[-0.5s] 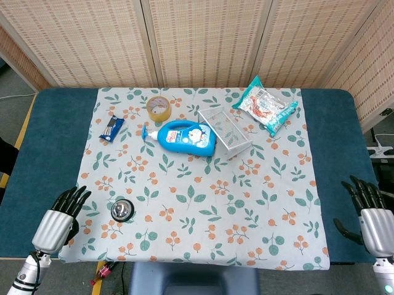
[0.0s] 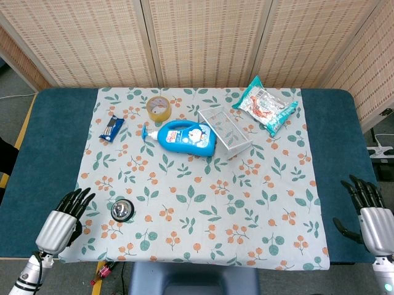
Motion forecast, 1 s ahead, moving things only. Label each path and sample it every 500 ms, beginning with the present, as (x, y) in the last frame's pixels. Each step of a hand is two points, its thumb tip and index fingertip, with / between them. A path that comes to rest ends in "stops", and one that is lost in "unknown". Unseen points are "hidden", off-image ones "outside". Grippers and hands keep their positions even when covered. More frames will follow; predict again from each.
left robot hand: (78, 222)/(95, 194) (100, 220)/(116, 194) (122, 223)/(137, 202)

